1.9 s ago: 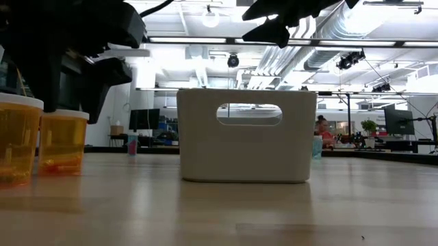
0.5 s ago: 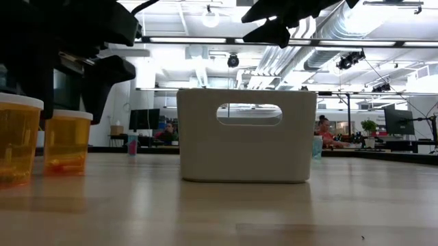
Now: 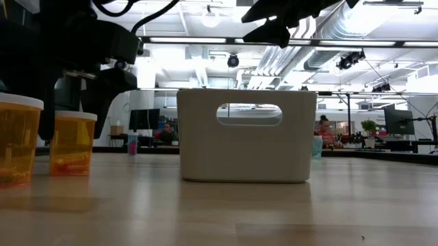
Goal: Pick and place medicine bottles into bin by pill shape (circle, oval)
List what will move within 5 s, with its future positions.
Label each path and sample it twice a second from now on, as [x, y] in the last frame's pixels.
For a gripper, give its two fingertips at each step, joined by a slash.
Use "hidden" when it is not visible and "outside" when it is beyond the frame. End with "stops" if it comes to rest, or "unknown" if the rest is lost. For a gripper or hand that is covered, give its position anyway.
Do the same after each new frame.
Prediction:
amber pill bottle with white cap: [73, 143] [78, 143] [131, 85] [157, 68] [177, 62] [197, 55] hidden hidden hidden hidden hidden
robot's left gripper: [102, 139]/[63, 140] [100, 128]/[77, 127] [130, 88]/[118, 83] [178, 21]/[180, 7] [183, 29]/[186, 13] [193, 55]/[197, 48] [208, 105]/[209, 104] [200, 121]/[201, 121] [199, 121]/[199, 122] [198, 122]/[198, 122] [197, 107]/[199, 103]
robot's right gripper: [242, 22]/[244, 40] [242, 22]/[244, 40] [242, 22]/[244, 40] [241, 20]/[243, 39] [240, 18]/[242, 36] outside/[241, 6] outside/[243, 8] outside/[244, 13] stops

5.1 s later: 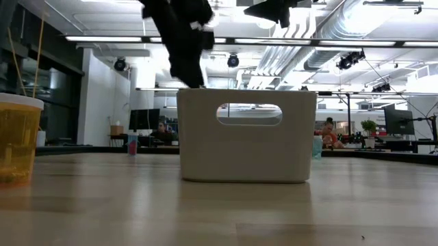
light blue pill bottle: [316, 146] [316, 146] [316, 146] [316, 146] [316, 146] [316, 146] [316, 146] [317, 146] [299, 101] [270, 38] [246, 10]
robot's left gripper: [198, 93]/[202, 87] [193, 4]/outside outside outside outside [174, 0]/outside [174, 1]/outside [174, 0]/outside [174, 0]/outside outside outside
robot's right gripper: outside/[244, 13] outside/[244, 13] outside/[244, 13] [243, 11]/[252, 29] [304, 97]/[322, 99] [302, 131]/[321, 133] [306, 141]/[324, 142] [311, 142]/[323, 142] [305, 122]/[311, 123] [269, 5]/[269, 14] outside

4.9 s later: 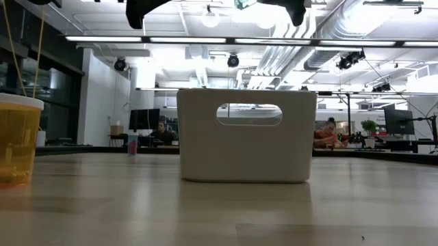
light blue pill bottle: [247, 1] [243, 47] [259, 119] hidden hidden hidden hidden hidden hidden hidden hidden
robot's right gripper: outside [247, 31]/[245, 38] [258, 115]/[254, 116] [259, 131]/[255, 131] [255, 120]/[248, 122] [267, 57]/[266, 67] [263, 7]/[263, 25] [263, 6]/[262, 25] [265, 12]/[265, 32] [391, 37]/[393, 59] outside

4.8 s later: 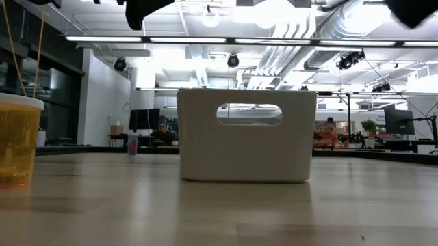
light blue pill bottle: hidden hidden hidden hidden hidden [317, 16] [263, 6] [247, 25] [261, 95] hidden hidden
robot's right gripper: outside outside outside outside outside [422, 32]/[428, 44] outside/[261, 6] [251, 9]/[250, 17] [271, 89]/[267, 95] [269, 124]/[272, 127] [265, 123]/[271, 128]

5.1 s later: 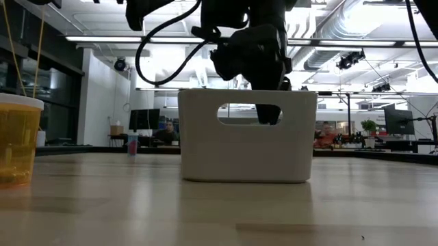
robot's left gripper: outside [175, 1]/outside [175, 8]/outside [175, 7]/outside [175, 6]/outside [175, 6]/outside [175, 7]/outside [161, 46]/[171, 30] [124, 90]/[141, 85] [125, 121]/[143, 120] [124, 140]/[143, 139]
robot's right gripper: [264, 123]/[270, 128] [291, 88]/[289, 96] outside/[256, 11] outside/[256, 4] outside/[256, 5] outside/[256, 5] outside/[256, 6] outside/[257, 9] outside/[257, 13] outside/[257, 16] [255, 3]/[258, 19]

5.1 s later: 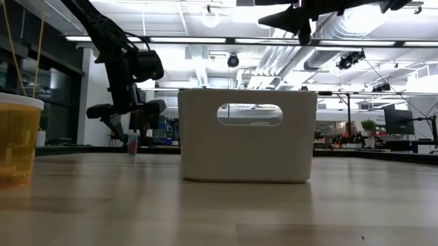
blue bottle with pink pills: [133, 143] [132, 143] [138, 124] [145, 90] [153, 52] [160, 14] hidden hidden hidden hidden hidden
robot's left gripper: [124, 140]/[143, 139] [128, 140]/[139, 139] [133, 130]/[140, 129] [155, 39]/[158, 33] outside [161, 10]/outside [168, 26]/[170, 16] [196, 79]/[200, 74] [197, 117]/[202, 115] [194, 130]/[199, 129] [191, 130]/[200, 128]

